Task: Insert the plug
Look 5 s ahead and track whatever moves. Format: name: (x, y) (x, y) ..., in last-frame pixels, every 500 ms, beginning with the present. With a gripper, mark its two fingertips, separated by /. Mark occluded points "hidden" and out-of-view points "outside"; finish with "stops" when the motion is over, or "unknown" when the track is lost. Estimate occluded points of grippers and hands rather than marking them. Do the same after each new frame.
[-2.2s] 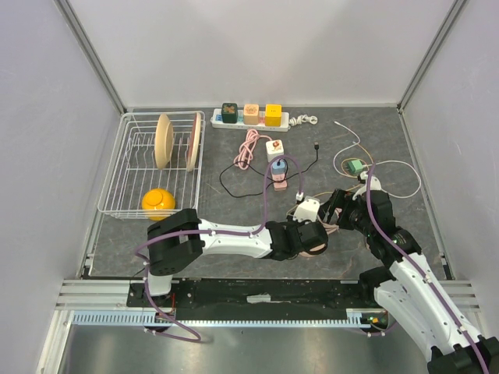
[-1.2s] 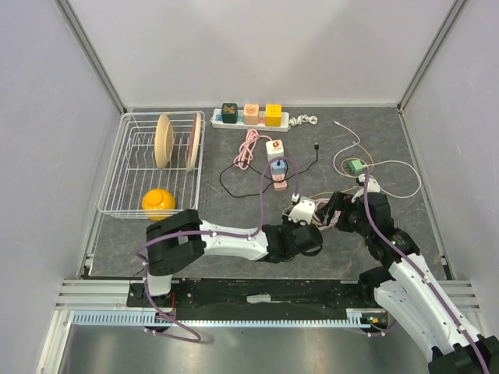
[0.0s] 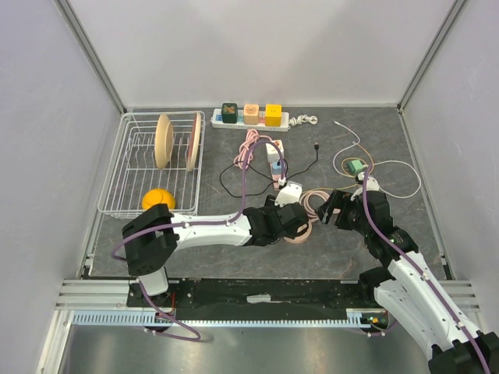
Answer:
pink cube adapter: hidden hidden hidden hidden hidden (377, 238) (377, 238) (377, 238) (377, 238) (371, 232) (352, 214)
robot's left gripper: (275, 218)/(292, 224) (283, 218)/(291, 220) (286, 220)/(292, 222) (289, 219)/(296, 221) (294, 218)/(300, 220) (291, 216)/(297, 219) (268, 217)/(287, 227) (258, 212)/(279, 222) (231, 189)/(252, 193) (216, 176)/(239, 183) (213, 177)/(237, 185)
robot's right gripper: (316, 210)/(338, 214) (316, 210)/(337, 214) (316, 210)/(337, 214) (316, 209)/(337, 214) (317, 208)/(338, 213) (322, 206)/(343, 212) (326, 192)/(350, 199) (335, 191)/(362, 200) (374, 203)/(396, 222) (369, 222)/(387, 243) (337, 198)/(360, 211)

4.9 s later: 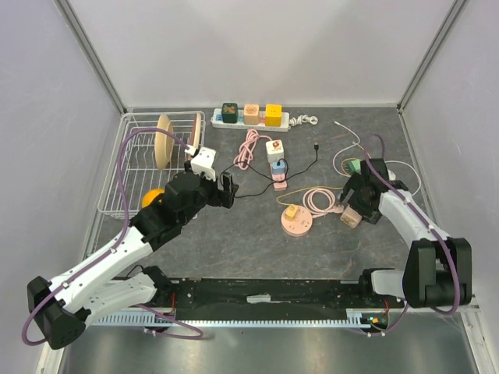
pink cube adapter: (352, 216) (352, 209) (352, 209) (351, 209) (345, 201) (327, 183) (313, 182) (307, 182) (308, 178) (294, 170) (291, 162)
robot's left gripper: (213, 177)/(237, 184) (214, 177)/(237, 184) (216, 179)/(238, 187) (219, 180)/(241, 188) (234, 184)/(255, 191) (271, 169)/(290, 171) (292, 169)/(310, 168) (296, 175)/(314, 174) (304, 176)/(314, 173) (289, 169)/(296, 164) (286, 155)/(289, 151)
robot's right gripper: (340, 203)/(362, 218) (345, 194)/(370, 205) (340, 211)/(362, 222) (343, 204)/(359, 212) (338, 203)/(354, 208) (322, 183)/(336, 177) (309, 190)/(320, 179) (304, 188)/(315, 177) (301, 186)/(316, 172) (302, 166)/(319, 157) (301, 155)/(307, 160)

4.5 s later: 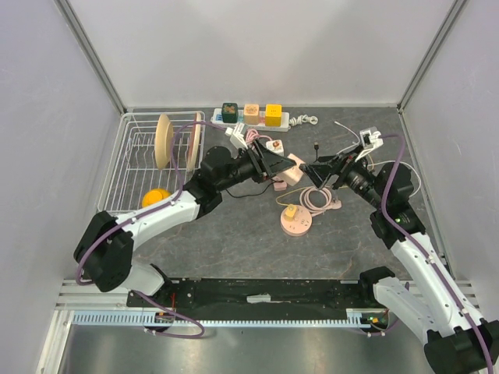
pink cube adapter: (292, 170) (291, 161) (291, 156) (293, 156) (296, 160) (300, 169) (308, 205) (308, 211) (308, 216) stops
robot's left gripper: (288, 166)/(294, 162) (285, 155)/(289, 151) (289, 155)/(292, 151) (291, 154)/(293, 149) (281, 160)/(286, 157) (243, 171)/(259, 172) (222, 174)/(244, 182) (202, 170)/(227, 181) (188, 167)/(215, 177) (183, 167)/(210, 175) (182, 167)/(210, 175)
robot's right gripper: (302, 165)/(319, 158) (301, 155)/(306, 159) (297, 154)/(297, 159) (295, 157)/(295, 160) (291, 161)/(292, 164) (299, 169)/(310, 166) (305, 212)/(316, 201) (305, 218)/(312, 204) (305, 219)/(312, 205) (305, 222)/(311, 208) (304, 223)/(310, 209)

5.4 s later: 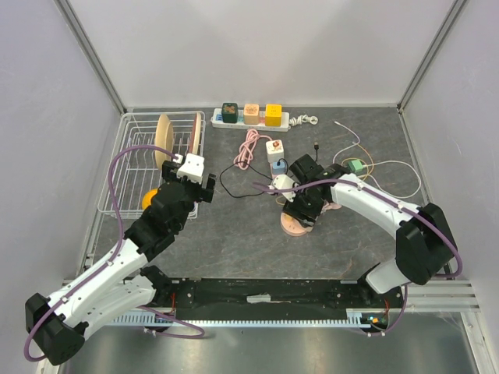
robot's left gripper: (182, 167)/(209, 175) (182, 167)/(209, 175) (181, 166)/(209, 174) (183, 166)/(210, 175) (190, 168)/(216, 177) (193, 171)/(220, 180) (203, 172)/(228, 182) (204, 172)/(229, 182) (205, 173)/(229, 182) (228, 182)/(249, 192) (240, 153)/(263, 157)
robot's right gripper: (304, 225)/(309, 210) (303, 225)/(309, 210) (303, 227)/(309, 213) (303, 227)/(308, 213) (295, 219)/(305, 196) (299, 197)/(318, 179) (306, 218)/(320, 208) (304, 216)/(315, 208) (300, 215)/(311, 206) (298, 171)/(324, 160) (310, 175)/(337, 172)

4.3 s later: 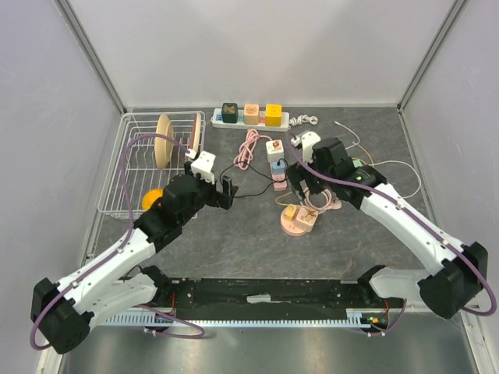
pink cube adapter: (306, 221) (306, 221) (306, 221) (306, 221) (332, 252) (346, 267) stops
round pink socket: (296, 221) (296, 221) (296, 221) (296, 221) (319, 252) (333, 266) stops
small yellow plug: (291, 211) (291, 211) (291, 211) (291, 211) (315, 243) (331, 255) stops
pink power strip: (278, 169) (278, 169) (278, 169) (279, 170) (300, 221) (306, 250) (306, 254) stops
white cube adapter: (274, 150) (274, 150) (274, 150) (277, 151) (308, 211) (316, 241) stops
blue charger with black cable: (278, 167) (278, 167) (278, 167) (280, 168) (295, 223) (298, 252) stops
green charger with white cable: (355, 166) hidden hidden hidden hidden (355, 166) (353, 167) hidden hidden (318, 153) (308, 171)
robot's left gripper: (213, 177)/(236, 186) (237, 176)/(259, 182) (240, 139)/(259, 142) (246, 149)/(253, 151) (289, 200)/(291, 201) (294, 221)/(305, 231) (257, 183)/(276, 193) (241, 182)/(260, 190) (244, 177)/(263, 185) (252, 164)/(270, 166) (249, 163)/(267, 164)
robot's right gripper: (294, 188)/(316, 175) (309, 170)/(336, 167) (316, 176)/(344, 174) (318, 178)/(346, 175) (324, 175)/(352, 175) (353, 166)/(378, 175) (350, 156)/(367, 166) (350, 166)/(362, 175) (346, 154)/(357, 161) (304, 162)/(313, 163) (340, 107)/(353, 108)

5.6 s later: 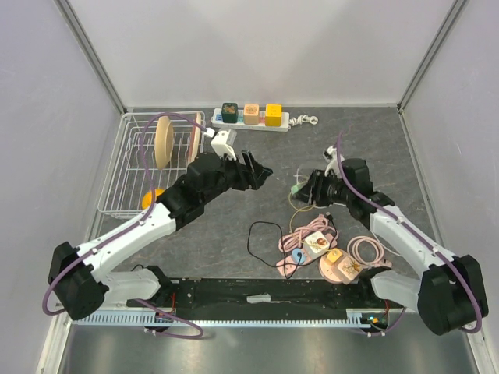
green charger with white cable: (298, 189) (291, 188) (287, 189) (287, 188) (288, 187) hidden hidden (277, 182) (265, 194) (261, 200) (261, 201)
robot's left gripper: (254, 169)/(271, 170) (266, 184)/(282, 184) (276, 190)/(290, 189) (277, 191)/(289, 190) (275, 189)/(287, 188) (281, 189)/(293, 187) (286, 189)/(290, 188) (277, 180)/(282, 182) (260, 196)/(265, 198) stops
robot's right gripper: (294, 196)/(302, 196) (287, 195)/(294, 193) (281, 199)/(288, 195) (280, 198)/(288, 194) (281, 196)/(290, 192) (281, 197)/(289, 193) (279, 196)/(295, 190) (278, 189)/(292, 183) (297, 153)/(314, 151) (280, 186)/(296, 170) (283, 180)/(302, 162)

